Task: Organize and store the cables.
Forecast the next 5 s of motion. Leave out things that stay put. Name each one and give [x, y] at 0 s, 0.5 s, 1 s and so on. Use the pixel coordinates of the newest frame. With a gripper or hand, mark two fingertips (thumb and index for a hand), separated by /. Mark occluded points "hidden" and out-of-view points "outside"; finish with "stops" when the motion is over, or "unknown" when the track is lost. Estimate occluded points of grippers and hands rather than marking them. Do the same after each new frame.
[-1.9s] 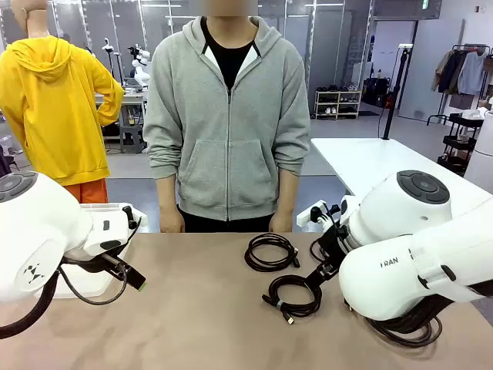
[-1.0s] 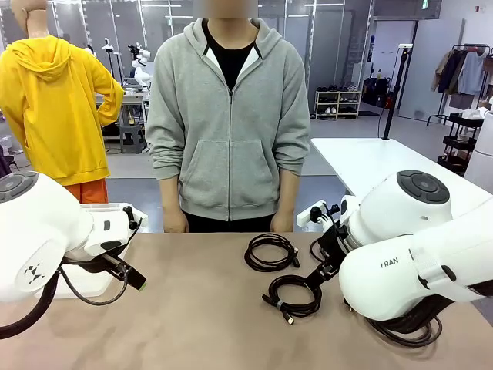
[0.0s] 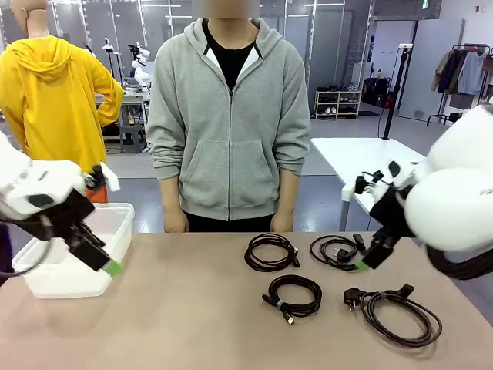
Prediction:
small coiled black power cord: [339, 252] [339, 252] [339, 252] [339, 252] [339, 252] [334, 249] [316, 210] [271, 183] [254, 176] [277, 167] [299, 159]
hand on the left: [186, 233]/[182, 240] [187, 233]/[183, 240] [190, 233]/[186, 240] [198, 232]/[193, 239] [209, 229]/[205, 234] [211, 222]/[207, 227] [244, 210]/[244, 220] [268, 177]/[272, 190] [258, 170]/[264, 183] [284, 166]/[288, 174] [310, 161]/[311, 166]
hand on the right: [272, 231]/[277, 239] [272, 231]/[277, 239] [276, 230]/[281, 237] [289, 227]/[294, 233] [341, 239]/[356, 244] [348, 245]/[362, 254] [319, 202]/[330, 212] [275, 177]/[278, 188] [260, 169]/[267, 180] [281, 162]/[288, 170] [302, 155]/[310, 160]
robot's left gripper: [114, 269]/[101, 246] [44, 205]/[35, 174] outside outside stops
robot's right gripper: [377, 241]/[360, 266] [415, 233]/[412, 264] [478, 205]/[477, 241] outside outside outside outside outside outside outside [444, 214]/[454, 247]

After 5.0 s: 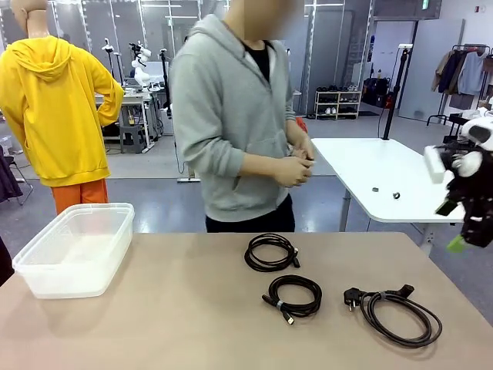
large coiled black power cord: [396, 317] [396, 317] [396, 317] [396, 317] [396, 317] [396, 317] [396, 317] [396, 317] [393, 314] [382, 299] [366, 272]
small coiled black power cord: [299, 159] [352, 156] hidden [366, 158] [344, 158] [307, 159] [274, 160] [266, 162] [268, 163] [282, 161] [295, 159]
gray cable strap: [396, 196] hidden [394, 197] [378, 159] [350, 144] [311, 143] [271, 141] [264, 144] [269, 144] [285, 142] [293, 143]
hand on the left: [310, 161]/[311, 166] [366, 190]/[364, 198] [394, 197]/[399, 196] [377, 157]/[380, 160] [349, 140]/[352, 145] [308, 140]/[311, 142] [266, 140]/[269, 139] [258, 143]/[260, 145] [263, 143]/[265, 148] [280, 142]/[282, 147] [285, 144]/[288, 151]
hand on the right: [302, 155]/[310, 160] [359, 143]/[357, 150] outside [368, 140]/[374, 145] [348, 139]/[355, 143] [311, 139]/[319, 143] [276, 141]/[285, 145] [267, 142]/[275, 148] [267, 141]/[276, 148] [283, 139]/[292, 147] [300, 140]/[306, 148]
robot's right gripper: [444, 214]/[454, 247] [415, 243]/[428, 273] [416, 243]/[428, 273] [397, 262]/[410, 289] [383, 271]/[397, 295] [381, 281]/[395, 305] [377, 285]/[391, 309] [381, 300]/[383, 304] [380, 295]/[385, 303] [381, 279]/[383, 284] [369, 247]/[370, 251]

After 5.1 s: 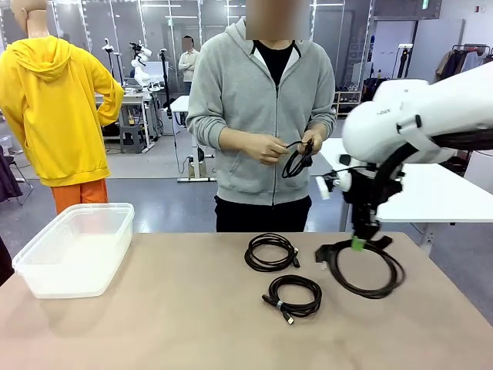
large coiled black power cord: [363, 267] [270, 273] [222, 293] [220, 310] stops
small coiled black power cord: [297, 159] [295, 161] [289, 162] [285, 162] [285, 163] [286, 163] [287, 164] [285, 164] [290, 167] [285, 164] [281, 160]
hand on the right: [303, 140]/[309, 148] [296, 140]/[301, 146] [287, 140]/[294, 144] [283, 140]/[291, 144] [287, 141]/[293, 146] [288, 141]/[294, 146] [293, 142]/[296, 147] [294, 142]/[294, 148] [290, 141]/[291, 146] stops
robot's right gripper: [357, 245]/[359, 249] [265, 243]/[266, 247] [220, 267]/[220, 271] [222, 288]/[221, 293] [224, 283]/[221, 295] [233, 260]/[226, 280] [279, 235]/[275, 255] [360, 249]/[359, 268] [444, 273]/[447, 299] outside outside

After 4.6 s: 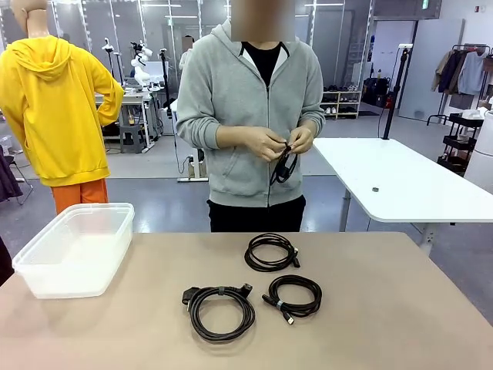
small coiled black power cord: [283, 163] [281, 160] [279, 156] [278, 153] [279, 152] [281, 154] [282, 154] [280, 154] [280, 156] [283, 159] [286, 160]
gray cable strap: [287, 146] [287, 144] [287, 140] [287, 136] [287, 136] [286, 137] [287, 137] [289, 139] [288, 144] [290, 146] [295, 145]
hand on the left: [286, 140]/[286, 146] [283, 142]/[285, 143] [282, 141]/[285, 140] [283, 138]/[286, 136] [282, 138]/[286, 135] [282, 138]/[285, 135] [283, 136]/[286, 136] [284, 138]/[288, 142] [284, 139]/[285, 146] [287, 139]/[289, 145] [292, 142]/[295, 147]
hand on the right: [289, 143]/[291, 147] [287, 140]/[290, 144] [287, 136]/[289, 140] [287, 131]/[290, 136] [286, 129]/[289, 134] [284, 131]/[288, 135] [285, 131]/[288, 135] [285, 135]/[289, 142] [287, 140]/[290, 147] [291, 143]/[293, 149] [293, 142]/[296, 147]
robot's left gripper: outside outside outside [117, 202]/[108, 168] [168, 240]/[165, 203] [171, 245]/[168, 208] [184, 266]/[183, 231] [215, 283]/[212, 254] [217, 287]/[214, 259] [219, 297]/[218, 270] [223, 300]/[222, 284]

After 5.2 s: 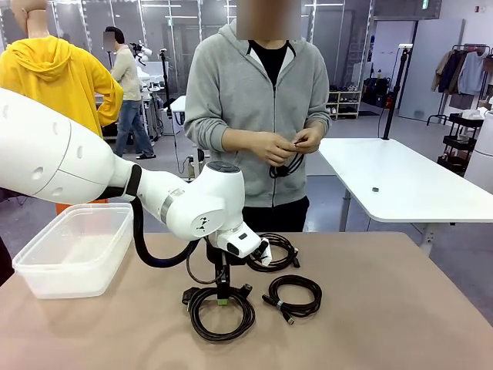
large coiled black power cord: [220, 313] [220, 312] [220, 299] [213, 271] [212, 266] [161, 252] [98, 234] [48, 219] [49, 219] [53, 222] [67, 236]
small coiled black power cord: [287, 160] [296, 161] [315, 163] [323, 173] [324, 191] [337, 222] [354, 256] [371, 284] [385, 290] [387, 294] [387, 294]
gray cable strap: [297, 144] [304, 147] [319, 155] [320, 168] [319, 199] [336, 235] [357, 272] [379, 303] [395, 307] [398, 310] [398, 310]
hand on the left: [293, 144]/[297, 150] [304, 146]/[306, 154] [318, 152]/[317, 161] [319, 163]/[317, 173] [308, 185]/[308, 197] [276, 202]/[274, 213] [238, 217]/[234, 225] [206, 229]/[201, 235] [206, 230]/[200, 236] [219, 230]/[214, 238] [245, 227]/[239, 235]
hand on the right: [293, 142]/[297, 145] [306, 144]/[307, 149] [327, 153]/[325, 161] [321, 173]/[325, 179] [331, 182]/[337, 192] [345, 207]/[347, 218] [358, 237]/[355, 248] [371, 261]/[365, 272] [366, 255]/[367, 267] [340, 239]/[352, 248] [332, 228]/[339, 237]
robot's left gripper: [223, 295]/[223, 292] [222, 297]/[222, 293] [223, 283]/[224, 279] [215, 246]/[215, 241] [215, 246]/[215, 242] [186, 228]/[188, 223] [97, 200]/[100, 196] [58, 203]/[61, 199] [59, 205]/[61, 201] [65, 206]/[68, 202] [85, 223]/[88, 219]

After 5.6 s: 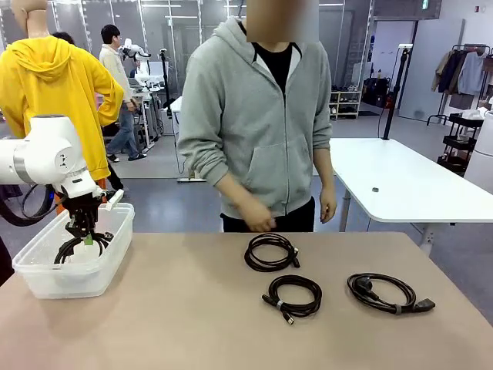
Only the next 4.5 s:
thin coiled black cable: [272, 253] [270, 249] [268, 246] [272, 237] [300, 210] [327, 182] [330, 166] [328, 163] [332, 162] [332, 162]
hand on the left: [275, 224]/[270, 230] [277, 226]/[272, 233] [280, 229]/[275, 235] [286, 225]/[282, 231] [309, 196]/[306, 205] [331, 167]/[330, 179] [343, 152]/[345, 165] [341, 157]/[341, 167] [338, 161]/[335, 169] [336, 158]/[335, 169]
hand on the right: [323, 215]/[324, 223] [325, 212]/[325, 219] [328, 209]/[327, 216] [330, 203]/[330, 209] [331, 182]/[334, 188] [333, 162]/[338, 168] [337, 147]/[345, 155] [337, 151]/[344, 161] [338, 157]/[343, 166] [337, 158]/[342, 167]
robot's left gripper: [86, 247]/[94, 237] [84, 244]/[94, 232] [78, 242]/[92, 225] [80, 242]/[94, 225] [80, 242]/[94, 225] [80, 241]/[95, 223] [76, 221]/[81, 203] [53, 235]/[55, 215] [32, 257]/[35, 230] [32, 258]/[36, 231]

